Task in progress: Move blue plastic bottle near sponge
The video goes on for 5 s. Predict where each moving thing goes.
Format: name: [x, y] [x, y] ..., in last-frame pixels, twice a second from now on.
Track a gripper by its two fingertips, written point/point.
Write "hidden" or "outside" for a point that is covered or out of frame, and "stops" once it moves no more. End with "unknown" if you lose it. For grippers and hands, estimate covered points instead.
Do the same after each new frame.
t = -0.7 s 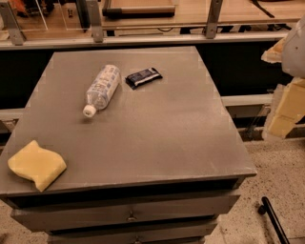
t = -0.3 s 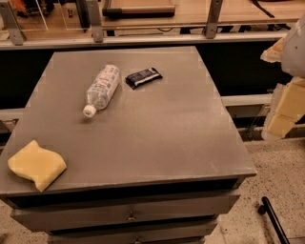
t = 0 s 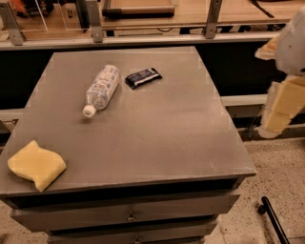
clear plastic bottle with blue label: [102, 89] [102, 89] [102, 89] [102, 89] [102, 89] [102, 89] [102, 89] [102, 89] [110, 80] [118, 71] [108, 75]
gripper with yellow fingers: [265, 136]/[255, 56] [225, 110]/[196, 36] [191, 95]/[147, 37] [164, 91]/[110, 49] [142, 97]/[82, 64] [128, 102]/[71, 77] [112, 107]/[75, 91] [107, 109]/[80, 98] [113, 102]/[88, 91] [119, 95]/[94, 82] [115, 99]/[87, 90]

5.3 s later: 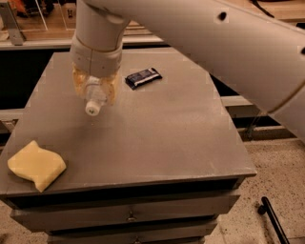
clear plastic bottle with blue label: [98, 79] [92, 85] [94, 91] [94, 100] [87, 107] [80, 113] [70, 123] [60, 135] [55, 140] [66, 135] [62, 137]
yellow sponge: [37, 165] [37, 165] [37, 165] [37, 165] [37, 165] [37, 165] [37, 165] [36, 166] [36, 166] [33, 169] [31, 170]
gripper with yellow fingers: [111, 104]/[81, 97] [106, 112]/[75, 106] [110, 116]/[78, 112] [112, 121]/[81, 121] [110, 126]/[79, 130] [108, 130]/[77, 139] [103, 137]/[74, 151] [96, 144]/[69, 163] [93, 147]/[67, 168] [105, 133]/[37, 181] [115, 126]/[34, 182]

